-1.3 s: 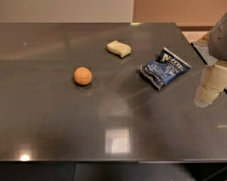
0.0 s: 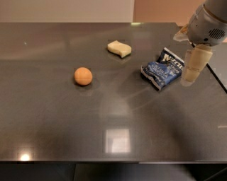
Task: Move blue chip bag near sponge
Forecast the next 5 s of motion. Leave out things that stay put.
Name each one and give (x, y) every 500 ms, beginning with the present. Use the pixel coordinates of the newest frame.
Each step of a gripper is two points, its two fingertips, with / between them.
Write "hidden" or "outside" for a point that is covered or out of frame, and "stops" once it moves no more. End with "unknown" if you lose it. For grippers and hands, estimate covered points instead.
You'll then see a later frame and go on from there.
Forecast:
blue chip bag: (165, 69) (165, 69) (165, 69) (165, 69) (165, 69) (164, 68) (161, 66) (152, 58) (147, 52) (144, 48) (143, 46)
robot gripper: (186, 84)/(175, 38) (175, 78)/(163, 38) (170, 76)/(155, 43) (173, 80)/(157, 49) (174, 82)/(159, 57) (169, 77)/(160, 63) (162, 68)/(159, 63) (154, 59)/(150, 54) (148, 54)/(144, 48) (145, 50)/(141, 44) (144, 48)/(140, 42)

